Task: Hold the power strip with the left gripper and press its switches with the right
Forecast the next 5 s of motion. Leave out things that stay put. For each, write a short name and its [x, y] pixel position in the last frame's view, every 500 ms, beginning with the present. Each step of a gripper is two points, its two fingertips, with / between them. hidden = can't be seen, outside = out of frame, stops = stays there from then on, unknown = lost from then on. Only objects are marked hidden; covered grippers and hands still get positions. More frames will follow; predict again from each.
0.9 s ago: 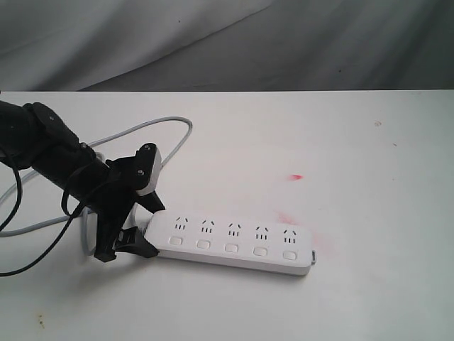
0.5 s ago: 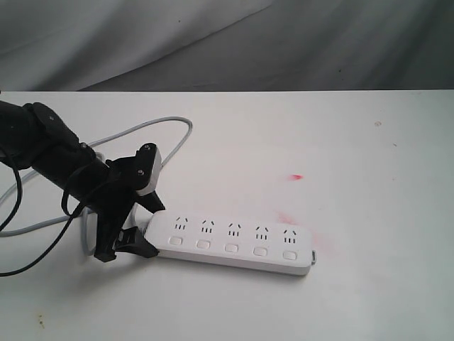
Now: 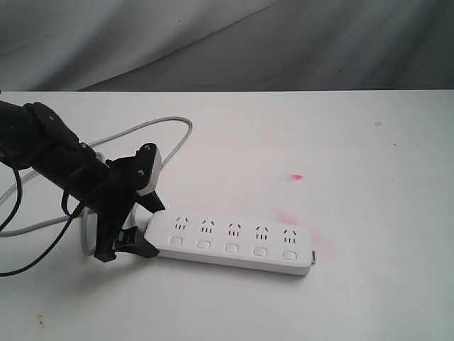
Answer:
white power strip with grey cord: [229, 243] [229, 243] [230, 243] [233, 242] [239, 243] stops
robot's left gripper: [162, 214]/[155, 254] [162, 214]/[155, 254] [162, 214]/[155, 254] [166, 214]/[160, 253] [170, 210]/[166, 258] [164, 188]/[168, 214] [175, 142]/[175, 142] [148, 75]/[148, 75] outside outside outside

